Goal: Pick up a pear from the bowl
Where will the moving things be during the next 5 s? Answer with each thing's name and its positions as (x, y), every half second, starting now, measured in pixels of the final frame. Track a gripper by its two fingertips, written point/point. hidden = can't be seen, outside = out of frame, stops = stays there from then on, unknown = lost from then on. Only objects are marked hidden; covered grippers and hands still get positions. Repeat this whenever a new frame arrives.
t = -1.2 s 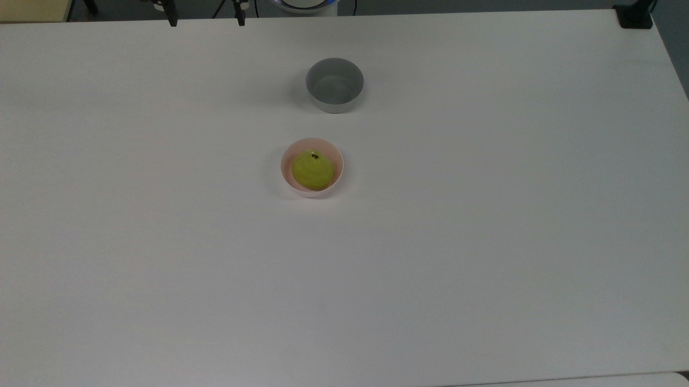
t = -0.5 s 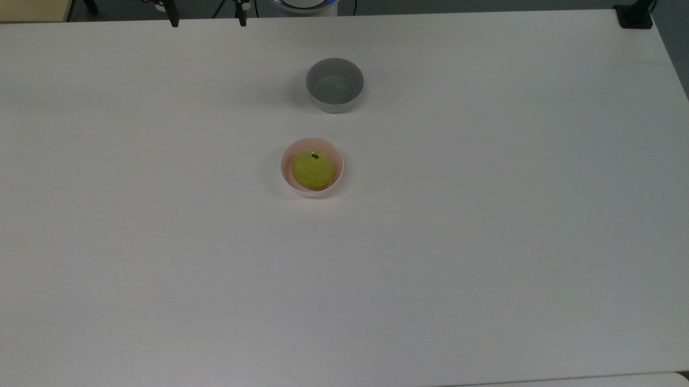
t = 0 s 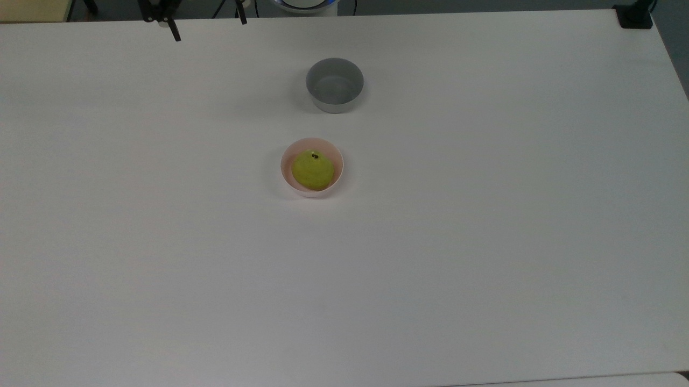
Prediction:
green pear: (313, 170) (313, 170) (313, 170) (313, 170) (313, 171) (312, 171) (313, 169) (312, 149) (281, 105) (221, 69) (156, 56)
black robot gripper: (178, 40)/(244, 23) (228, 75)/(290, 58) (256, 121)/(312, 106) (280, 153)/(331, 137) (291, 167)/(330, 154) (297, 167)/(323, 158) (298, 165)/(324, 157) (295, 142)/(324, 135) (261, 96)/(295, 91) (197, 60)/(234, 55) (129, 47)/(167, 41)

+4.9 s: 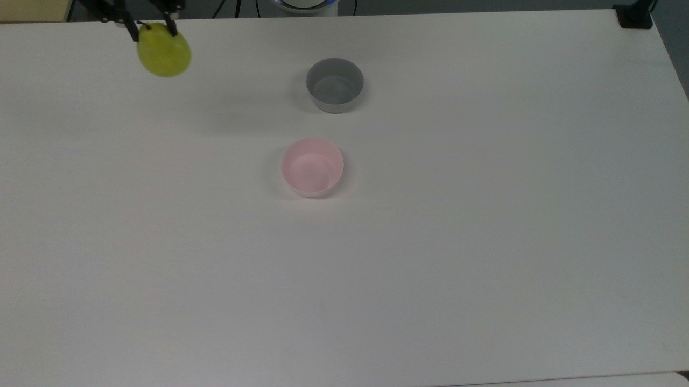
green pear: (164, 49) (122, 84) (112, 120) (128, 145) stops
black robot gripper: (137, 41)/(174, 34) (96, 73)/(132, 71) (89, 109)/(122, 109) (106, 134)/(135, 134) (108, 140)/(138, 140) (95, 134)/(148, 132) (95, 75)/(152, 68) (133, 29)/(194, 29) (181, 12)/(246, 12) (210, 34)/(276, 31) (217, 52)/(284, 49)

